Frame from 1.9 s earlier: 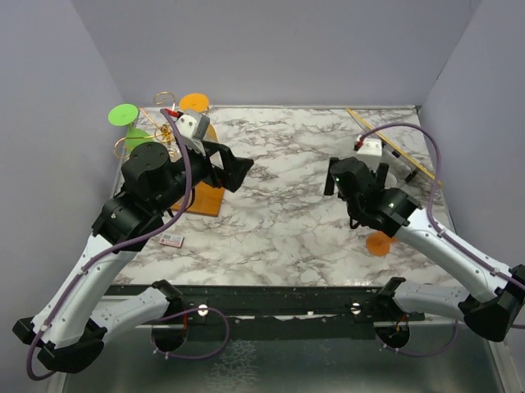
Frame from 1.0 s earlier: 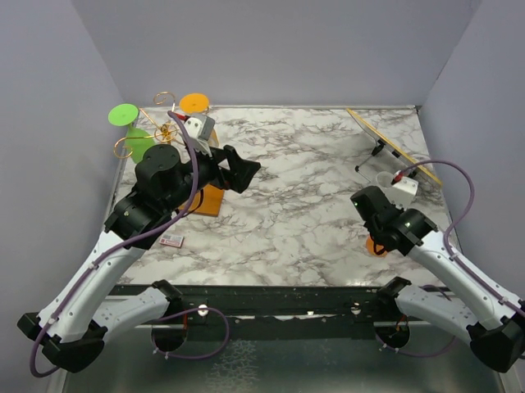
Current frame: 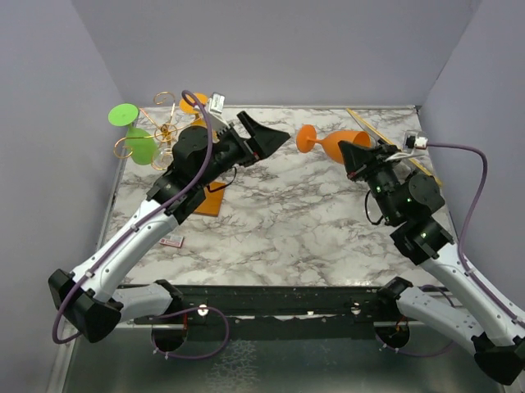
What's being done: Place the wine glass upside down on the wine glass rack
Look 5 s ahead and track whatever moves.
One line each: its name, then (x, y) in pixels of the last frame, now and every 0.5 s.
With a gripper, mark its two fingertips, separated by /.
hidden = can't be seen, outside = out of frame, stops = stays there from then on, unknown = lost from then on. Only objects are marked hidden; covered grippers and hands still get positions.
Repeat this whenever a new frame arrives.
orange wine glass: (334, 143) (328, 117) (325, 115) (324, 113) (317, 108) (297, 126) (298, 140) (298, 142) (296, 141) (293, 141) (291, 141)
robot's left gripper: (271, 143)/(288, 135) (297, 124)/(307, 107) (306, 112)/(308, 101) (306, 100)/(306, 100) (303, 86)/(303, 86) (297, 113)/(297, 113) (302, 133)/(302, 133) (298, 134)/(302, 143) (293, 133)/(302, 159) (293, 135)/(304, 165) (284, 132)/(299, 158)
robot's right gripper: (342, 140)/(343, 140) (342, 121)/(343, 121) (339, 121)/(339, 121) (338, 126)/(339, 125) (350, 137)/(360, 139) (359, 124)/(367, 131) (297, 127)/(302, 136) (299, 131)/(299, 131) (300, 132)/(300, 132) (298, 134)/(298, 134) (295, 134)/(295, 134)

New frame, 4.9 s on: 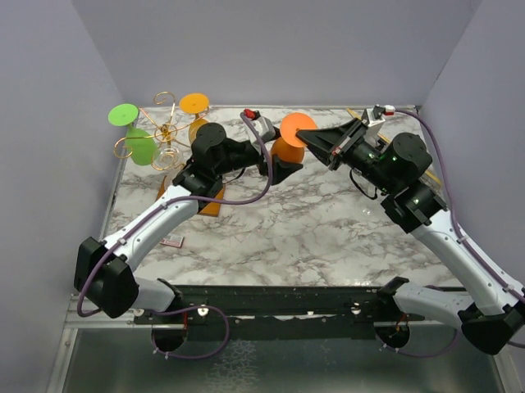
orange wine glass: (292, 141) (289, 142) (284, 140) (276, 122) (237, 74) (171, 53) (145, 77) (143, 93) (147, 110) (154, 114) (169, 110)
robot's left gripper: (289, 135)/(302, 163) (260, 129)/(280, 142) (277, 124)/(283, 122) (275, 109)/(275, 109) (230, 49)/(230, 49) (152, 27)/(152, 27) (122, 54)/(122, 54) (128, 70)/(128, 70) (134, 85)/(134, 85) (143, 90)/(143, 90) (161, 85)/(161, 85)
robot's right gripper: (298, 134)/(298, 134) (291, 133)/(291, 133) (284, 135)/(284, 135) (285, 128)/(288, 134) (307, 122)/(313, 129) (309, 127)/(317, 134) (307, 135)/(316, 142) (312, 138)/(321, 146) (317, 139)/(327, 146) (319, 139)/(329, 147) (325, 140)/(334, 148)

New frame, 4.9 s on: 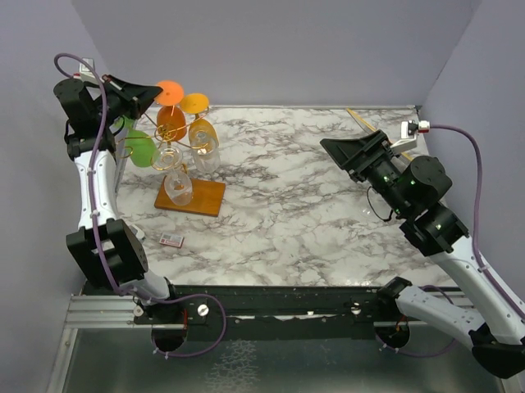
orange wine glass: (170, 111) (166, 106) (159, 109) (165, 117) (170, 120) stops
clear wine glass: (379, 195) (379, 195) (379, 195) (379, 195) (379, 195) (379, 195) (379, 195) (379, 195) (379, 195) (377, 195) (362, 185)
robot's left gripper: (160, 87)/(160, 87) (156, 78)/(156, 78) (151, 84)/(151, 84) (146, 90)/(147, 86) (129, 89)/(138, 78) (133, 83)/(146, 73) (204, 114)/(220, 120) (227, 161)/(239, 182) (229, 162)/(242, 182) (232, 159)/(244, 177) (255, 149)/(266, 151)
robot's right gripper: (324, 140)/(334, 148) (326, 140)/(335, 149) (326, 140)/(336, 149) (327, 141)/(336, 150) (328, 146)/(339, 155) (341, 158)/(362, 165) (347, 163)/(375, 167) (369, 163)/(390, 167) (371, 175)/(381, 177) (371, 179)/(372, 179) (357, 169)/(358, 169)

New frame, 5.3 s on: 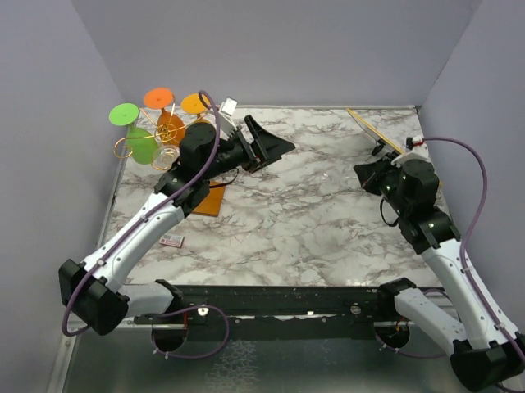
clear wine glass: (351, 178) (349, 169) (349, 159) (346, 154) (339, 147) (333, 139) (326, 132) (302, 138) (278, 147) (256, 165) (251, 172)
robot's left gripper: (281, 153)/(293, 144) (310, 161)/(320, 143) (325, 155)/(335, 138) (331, 145)/(336, 139) (341, 140)/(344, 136) (344, 131)/(344, 131) (333, 125)/(333, 125) (319, 134)/(319, 134) (288, 144)/(288, 144) (268, 162)/(268, 162) (263, 169)/(263, 169)
robot's right gripper: (359, 166)/(360, 166) (370, 168)/(370, 168) (374, 166)/(374, 166) (376, 163)/(376, 164) (378, 162)/(378, 162) (377, 159)/(375, 165) (384, 151)/(400, 153) (343, 150)/(360, 137) (322, 139)/(329, 132) (281, 152)/(282, 148) (260, 153)/(261, 154)

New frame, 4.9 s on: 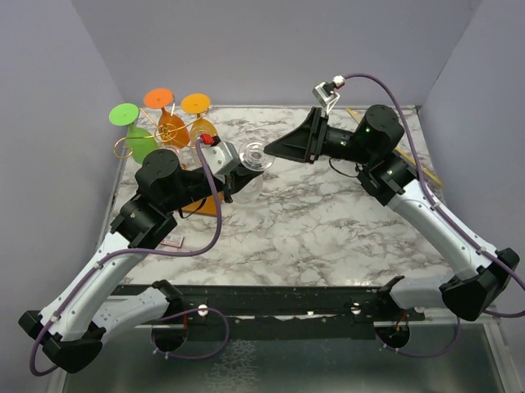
clear wine glass: (252, 172) (249, 173) (253, 168) (256, 167) (259, 168) (273, 140) (231, 83) (164, 69) (119, 77) (105, 84) hidden
robot's left gripper: (263, 168)/(263, 168) (253, 166)/(262, 179) (252, 178)/(263, 188) (260, 174)/(267, 174) (257, 170)/(257, 170) (272, 144)/(272, 144) (239, 78)/(239, 78) (173, 69)/(173, 69) (159, 70)/(159, 70) (109, 75)/(109, 75) (95, 112)/(95, 112)
robot's right gripper: (264, 150)/(265, 151) (255, 159)/(255, 159) (257, 159)/(257, 159) (261, 161)/(261, 161) (264, 162)/(264, 162) (277, 150)/(285, 151) (317, 136)/(328, 137) (304, 141)/(317, 144) (298, 146)/(312, 148) (298, 147)/(312, 150) (296, 150)/(311, 153)

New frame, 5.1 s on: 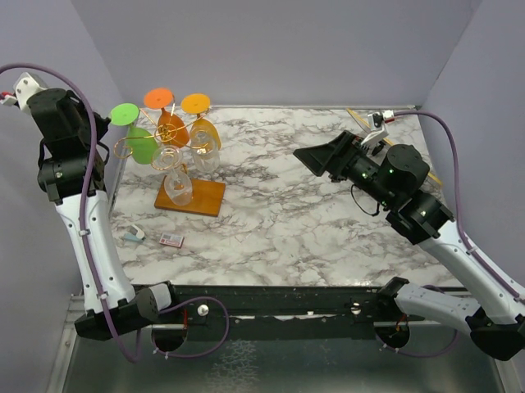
clear wine glass: hidden (94, 153) (110, 163) (126, 165) (139, 155) (133, 152) (124, 153) (121, 158) (126, 160) (129, 161) (126, 167)
robot's left gripper: (96, 114)/(96, 114) (106, 130)/(106, 130) (121, 140)/(121, 140) (140, 144)/(140, 144) (144, 138)/(144, 138) (135, 134)/(135, 134) (124, 129)/(124, 129) (122, 136)/(122, 136) (129, 138)/(129, 138) (135, 140)/(135, 140) (133, 145)/(133, 145)
robot's right gripper: (296, 151)/(311, 154) (296, 153)/(312, 156) (297, 154)/(312, 157) (297, 158)/(312, 161) (300, 158)/(316, 162) (303, 156)/(318, 160) (306, 157)/(322, 161) (306, 158)/(322, 162) (306, 158)/(322, 162) (304, 161)/(320, 166) (305, 162)/(321, 168)

